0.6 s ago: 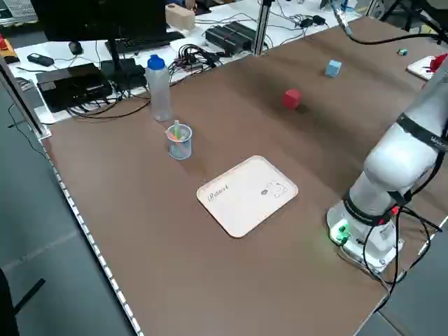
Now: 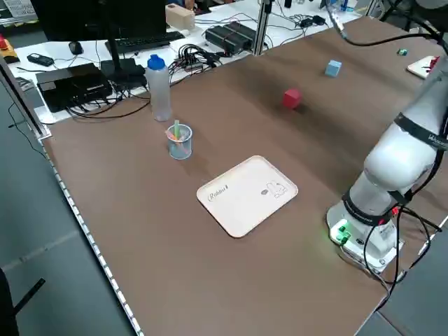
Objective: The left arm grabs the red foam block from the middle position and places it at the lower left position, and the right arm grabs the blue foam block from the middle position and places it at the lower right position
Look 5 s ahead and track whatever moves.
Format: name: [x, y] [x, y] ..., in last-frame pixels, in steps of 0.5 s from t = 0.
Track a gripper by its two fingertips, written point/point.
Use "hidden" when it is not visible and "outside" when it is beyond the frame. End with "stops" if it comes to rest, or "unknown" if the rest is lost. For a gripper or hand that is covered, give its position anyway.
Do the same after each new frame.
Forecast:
red foam block: [292, 99] [292, 99] [292, 99] [292, 99] [292, 99] [292, 99] [292, 99] [285, 94] [267, 101] [252, 135] [248, 159]
blue foam block: [333, 68] [333, 68] [333, 68] [333, 68] [333, 68] [333, 68] [333, 68] [337, 58] [344, 43] hidden hidden
left gripper: [288, 7]/[301, 2] [290, 42]/[303, 36] [291, 73]/[304, 65] [288, 86]/[299, 78] [286, 96]/[295, 89] [287, 99]/[295, 91] [289, 101]/[295, 93] [283, 98]/[288, 89] [267, 105]/[272, 95] [249, 140]/[256, 128] [244, 160]/[257, 148]
right gripper: outside outside outside outside [333, 57]/[347, 51] [332, 63]/[344, 57] [330, 69]/[341, 62] [334, 61]/[343, 54] [341, 45]/[349, 39] outside outside

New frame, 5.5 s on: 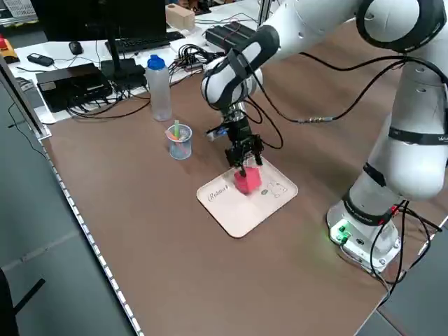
left gripper: [243, 176]/[260, 165] [237, 117]/[256, 107] [233, 62]/[253, 53] [232, 28]/[253, 20] outside outside outside outside outside outside outside

